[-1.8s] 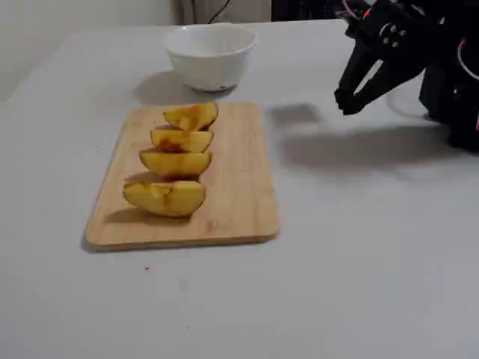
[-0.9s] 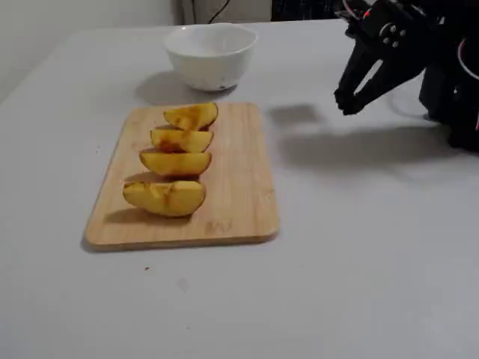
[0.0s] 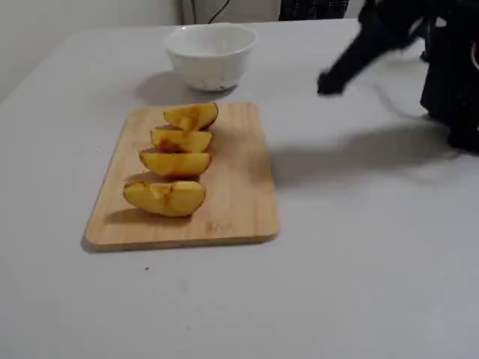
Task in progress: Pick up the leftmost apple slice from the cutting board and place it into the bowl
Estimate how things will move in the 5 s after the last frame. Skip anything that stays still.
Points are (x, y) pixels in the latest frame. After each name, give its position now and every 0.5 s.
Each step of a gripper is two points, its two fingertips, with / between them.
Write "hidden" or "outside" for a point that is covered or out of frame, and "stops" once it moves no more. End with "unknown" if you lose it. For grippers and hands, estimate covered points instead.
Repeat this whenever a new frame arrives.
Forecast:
red-skinned apple slice: (164, 198) (164, 198) (160, 189) (143, 146) (125, 102) (124, 59) (188, 23) (226, 10) hidden hidden hidden
black robot gripper: (320, 90)/(323, 93) (249, 150)/(256, 148) (187, 190)/(200, 185) (160, 151)/(180, 146) (133, 113)/(160, 108) (111, 82)/(144, 77) outside (207, 5)/(229, 12) outside outside outside

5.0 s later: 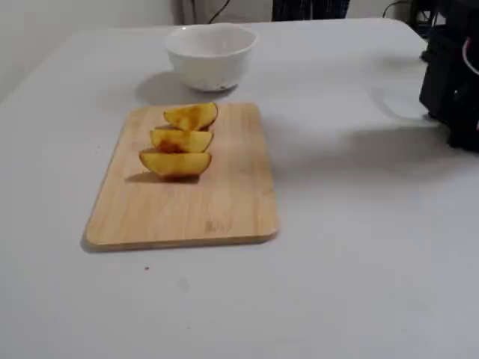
black robot gripper: outside outside (337, 88)/(342, 95) (335, 98)/(340, 105) stops

